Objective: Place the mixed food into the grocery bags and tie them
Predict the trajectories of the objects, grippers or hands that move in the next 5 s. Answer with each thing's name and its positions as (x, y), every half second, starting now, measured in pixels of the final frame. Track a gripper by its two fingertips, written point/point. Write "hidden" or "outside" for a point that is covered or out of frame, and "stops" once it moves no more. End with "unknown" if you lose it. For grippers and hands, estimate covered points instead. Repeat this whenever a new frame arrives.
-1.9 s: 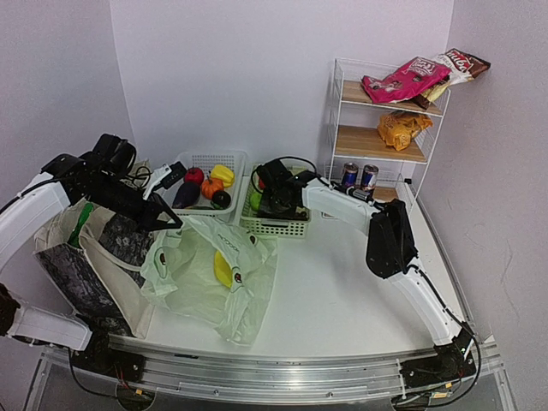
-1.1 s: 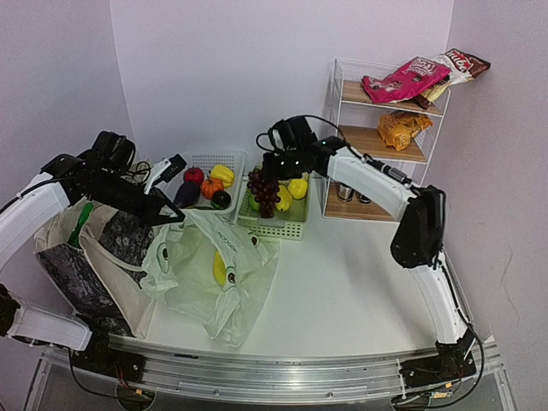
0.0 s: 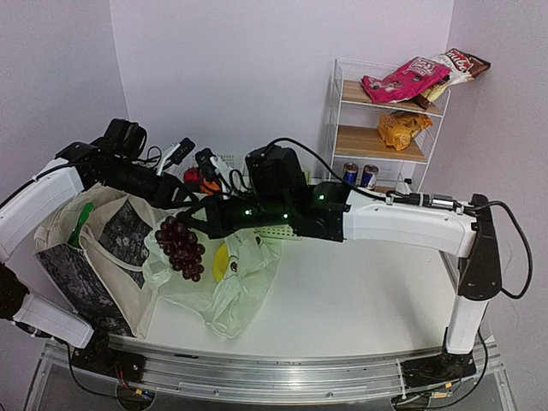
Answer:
light green plastic bag: (214, 267) (219, 261) (215, 254) (210, 261) (210, 277) (210, 286) (211, 285) (211, 283) (211, 281) (211, 277) (212, 272)
bunch of red grapes: (181, 247) (209, 238) hidden (195, 266) (196, 279) (195, 292) (196, 292) (195, 292) (195, 290) stops
yellow mango: hidden hidden hidden hidden (282, 199) (282, 199) (282, 199) hidden (284, 190) (280, 174) (248, 175)
light green basket: (274, 203) (274, 203) (274, 203) (274, 203) (274, 203) (274, 203) (274, 203) (279, 200) (285, 197) stops
red apple: hidden hidden hidden (266, 182) (266, 182) hidden (266, 182) (268, 181) (270, 178) (271, 178) (277, 179)
robot's left gripper: (197, 202)/(197, 202) (197, 200)/(198, 201) (195, 204)/(196, 204) (184, 215)/(185, 215) (157, 267)/(157, 268) (162, 275)/(162, 276) (170, 269)/(171, 270) (173, 265)/(173, 266) (175, 262)/(175, 263) (179, 252)/(179, 253) (184, 230)/(185, 231)
robot's right gripper: (182, 219)/(183, 218) (213, 217)/(214, 216) (238, 215)/(239, 215) (200, 239)/(221, 220) (257, 132)/(279, 130) (265, 198)/(286, 192) (274, 200)/(294, 195) (284, 199)/(296, 196) (283, 199)/(294, 194) (284, 185)/(296, 179) (262, 170)/(274, 162)

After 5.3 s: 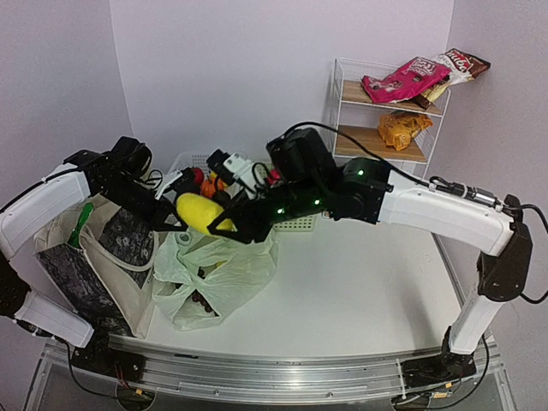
light green plastic bag: (213, 271) (214, 269) (215, 267) (218, 263) (218, 264) (218, 265) (218, 265) (212, 238) (235, 239) (237, 242) (238, 243)
bunch of red grapes: (200, 290) (202, 292) (204, 294) (205, 294) hidden hidden hidden (196, 274) (210, 280) (212, 285) (213, 285)
yellow mango: (205, 215) (202, 225) (200, 234) hidden hidden hidden (205, 247) (205, 250) (223, 254) stops
yellow bananas: (223, 265) (223, 267) (223, 267) (222, 265) hidden hidden hidden (223, 250) (230, 248) (231, 249) (230, 253)
robot's left gripper: (185, 228)/(186, 228) (186, 223)/(187, 224) (194, 218)/(195, 218) (195, 207)/(195, 207) (190, 201)/(190, 201) (190, 201)/(191, 202) (190, 201)/(191, 202) (187, 173)/(201, 184) (175, 196)/(173, 229) (194, 200)/(180, 253) (242, 230)/(227, 278)
robot's right gripper: (213, 225)/(224, 212) (209, 263)/(222, 255) (198, 230)/(214, 231) (192, 241)/(221, 237) (206, 271)/(217, 256) (204, 316)/(213, 291) (216, 308)/(220, 297) (226, 240)/(227, 240) (240, 210)/(240, 210) (242, 207)/(242, 207) (245, 210)/(245, 210)

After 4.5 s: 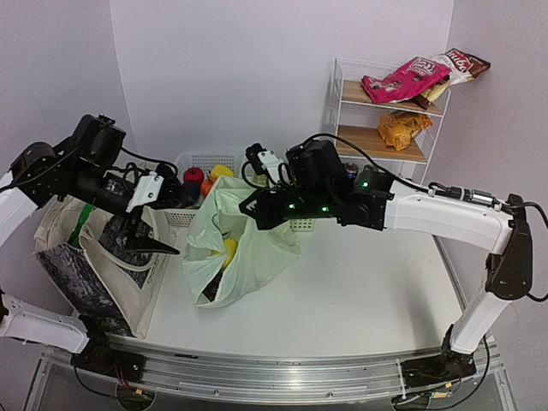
light green plastic bag: (237, 242) (238, 243) (239, 241) (239, 222) (255, 247) (258, 248) (262, 250) (262, 250) (263, 247) (280, 202) (281, 224)
yellow bananas: (231, 249) (230, 253) (232, 253) (253, 231) hidden hidden hidden hidden hidden hidden hidden
robot's left gripper: (194, 200)/(180, 253) (242, 230)/(227, 278) (229, 240)/(225, 255) (200, 115)/(201, 117) (217, 135)/(218, 136) (214, 137)/(214, 138) (211, 135)/(212, 136) (212, 136)/(212, 137) (210, 138)/(210, 139) (179, 96)/(179, 97) (202, 121)/(202, 122)
robot's right gripper: (242, 207)/(242, 207) (245, 210)/(245, 210) (249, 207)/(249, 207) (280, 172)/(280, 172) (308, 180)/(308, 180) (300, 183)/(321, 185) (299, 194)/(317, 161) (315, 220)/(326, 189) (313, 191)/(313, 191) (373, 121)/(373, 121) (353, 137)/(353, 137)

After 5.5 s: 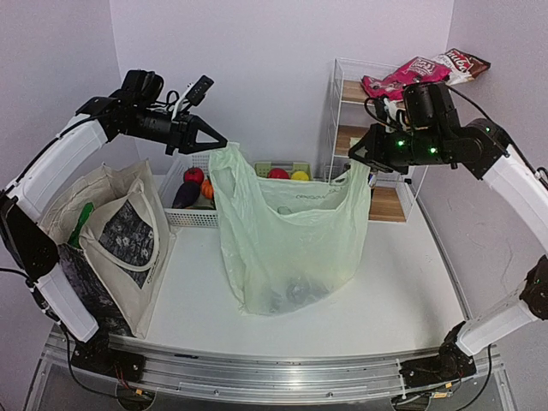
light green plastic bag: (290, 235) (295, 240) (296, 240) (297, 239) (294, 232) (288, 226) (276, 225) (274, 228) (273, 226) (268, 226) (266, 228)
robot's left gripper: (226, 143)/(226, 143) (235, 151)/(235, 151) (236, 147)/(236, 148) (237, 147)/(237, 148) (229, 126)/(231, 147) (227, 149)/(228, 176) (243, 163)/(241, 191) (244, 179)/(243, 186) (239, 180)/(238, 181) (230, 178)/(230, 178) (229, 178)/(229, 179)
robot's right gripper: (349, 153)/(355, 155) (316, 97)/(345, 93) (240, 163)/(260, 154) (241, 159)/(241, 159) (236, 145)/(236, 146) (226, 137)/(226, 137) (222, 123)/(222, 123) (229, 124)/(229, 124) (240, 109)/(258, 118) (338, 150)/(354, 135) (336, 215)/(353, 200)

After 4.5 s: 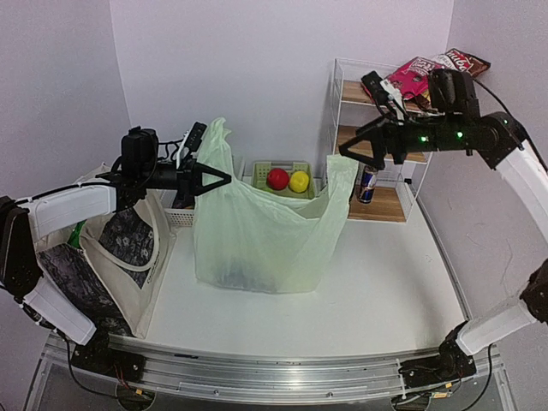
light green plastic bag: (267, 226) (266, 228) (261, 224) (258, 224) (259, 226) (259, 236) (261, 241) (261, 264) (267, 272) (269, 272) (271, 271)
robot's left gripper: (230, 178)/(230, 178) (229, 178)/(229, 179) (230, 179)/(230, 180) (232, 178)/(232, 179) (232, 177)/(232, 177) (233, 242)/(233, 243) (235, 243)/(235, 244) (243, 249)/(242, 250) (246, 255)/(245, 257) (253, 253)/(253, 254) (259, 248)/(259, 249)
robot's right gripper: (338, 150)/(354, 135) (336, 215)/(353, 200) (321, 198)/(339, 184) (311, 176)/(319, 169) (304, 170)/(305, 169) (279, 177)/(279, 177) (269, 182)/(269, 182) (265, 197)/(265, 197) (266, 200)/(273, 204) (271, 194)/(282, 194) (302, 186)/(318, 180)

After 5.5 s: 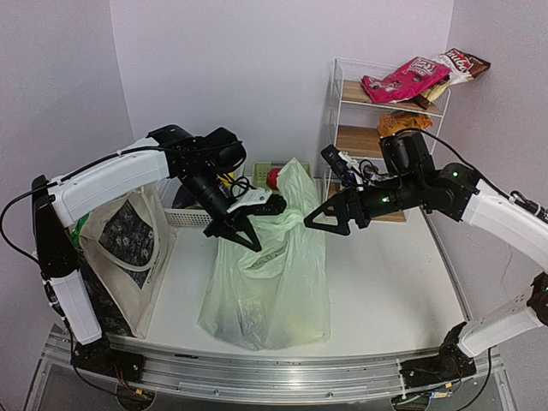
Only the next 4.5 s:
robot's left gripper: (260, 249)/(260, 250) (265, 248)/(264, 249) (269, 238)/(269, 239) (271, 239)/(270, 240) (274, 237)/(274, 238) (279, 241)/(279, 242) (276, 241)/(276, 244) (250, 173)/(248, 201) (285, 171)/(271, 209) (288, 201)/(285, 206)
robot's right gripper: (306, 222)/(320, 211) (298, 218)/(301, 215) (294, 222)/(300, 213) (294, 221)/(305, 206) (303, 221)/(312, 203) (290, 216)/(303, 198) (292, 212)/(293, 211) (291, 214)/(291, 214) stops

